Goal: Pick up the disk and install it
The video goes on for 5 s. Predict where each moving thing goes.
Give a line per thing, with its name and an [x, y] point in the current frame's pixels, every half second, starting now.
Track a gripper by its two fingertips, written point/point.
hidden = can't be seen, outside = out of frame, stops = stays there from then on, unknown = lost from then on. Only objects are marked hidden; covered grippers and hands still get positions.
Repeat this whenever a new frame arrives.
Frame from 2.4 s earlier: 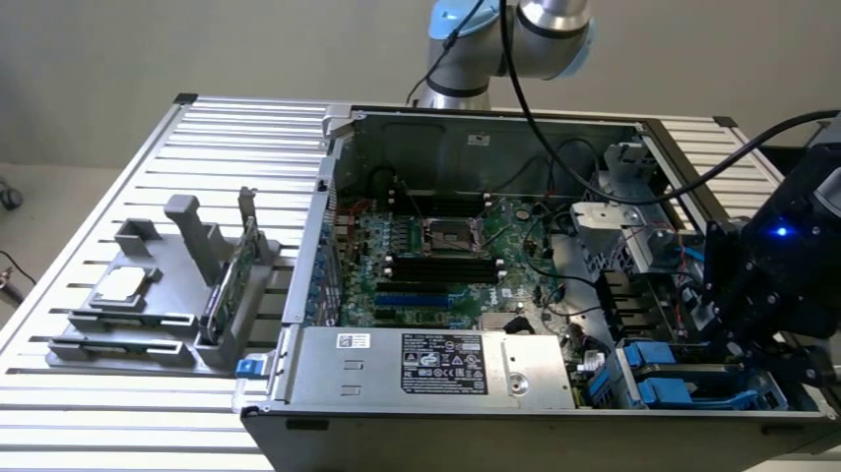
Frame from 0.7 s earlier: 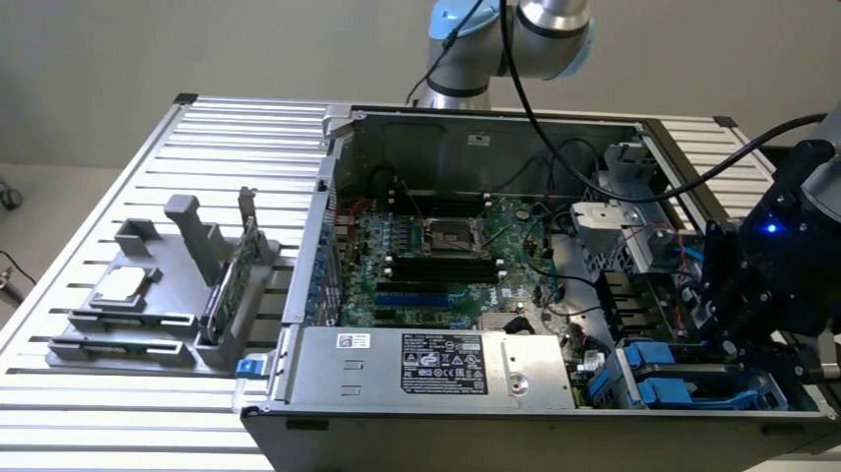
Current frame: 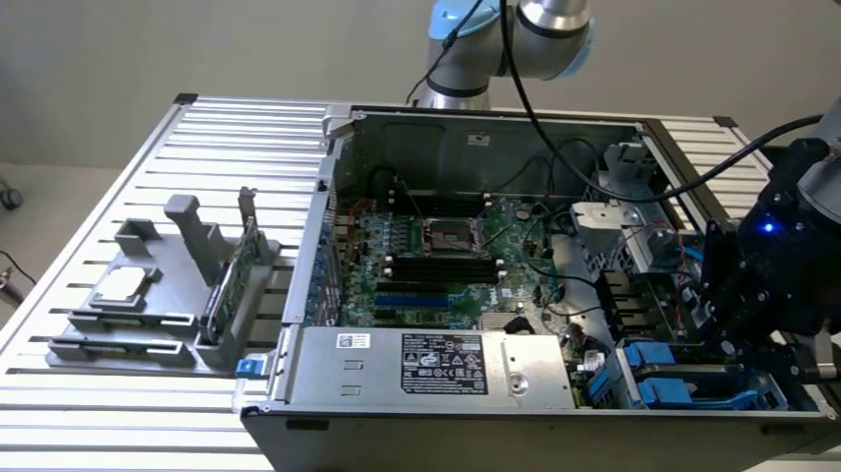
gripper: [722, 352]/[717, 344] [722, 353]/[718, 344] [723, 353]/[719, 344] [723, 353]/[719, 344] [723, 354]/[719, 345] [723, 354]/[719, 346] [723, 355]/[719, 346] [722, 356]/[718, 348] [722, 356]/[717, 348] [730, 355]/[721, 337] [736, 352]/[722, 326]

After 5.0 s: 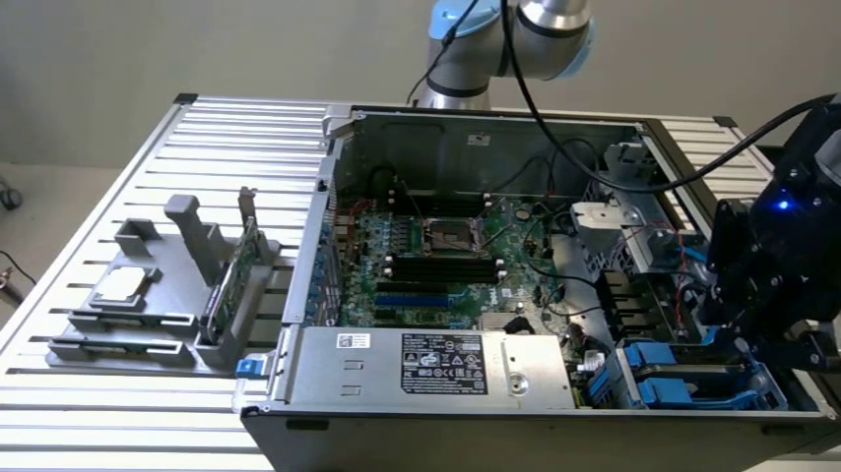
gripper: [736, 352]/[722, 326] [732, 345]/[718, 318] [727, 337]/[714, 310] [728, 331]/[714, 304] [724, 329]/[710, 302] [724, 329]/[710, 302] [724, 329]/[710, 302] [724, 329]/[710, 302] [721, 324]/[708, 298] [721, 316]/[708, 290] [724, 307]/[711, 283]

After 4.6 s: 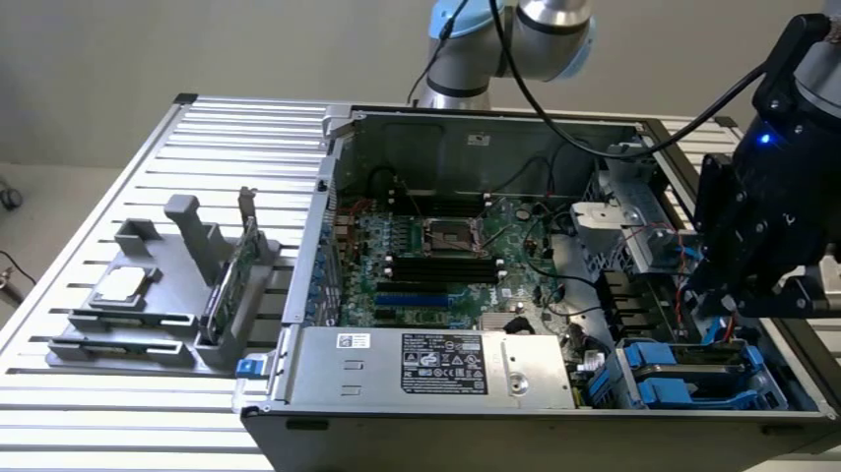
gripper: [721, 314]/[708, 289] [725, 306]/[712, 282] [729, 305]/[715, 281] [728, 308]/[714, 284] [726, 311]/[712, 287] [723, 307]/[714, 292] [717, 303]/[713, 296] [701, 305]/[697, 297] [701, 316]/[697, 308] [701, 329]/[697, 321] [703, 339]/[698, 331]

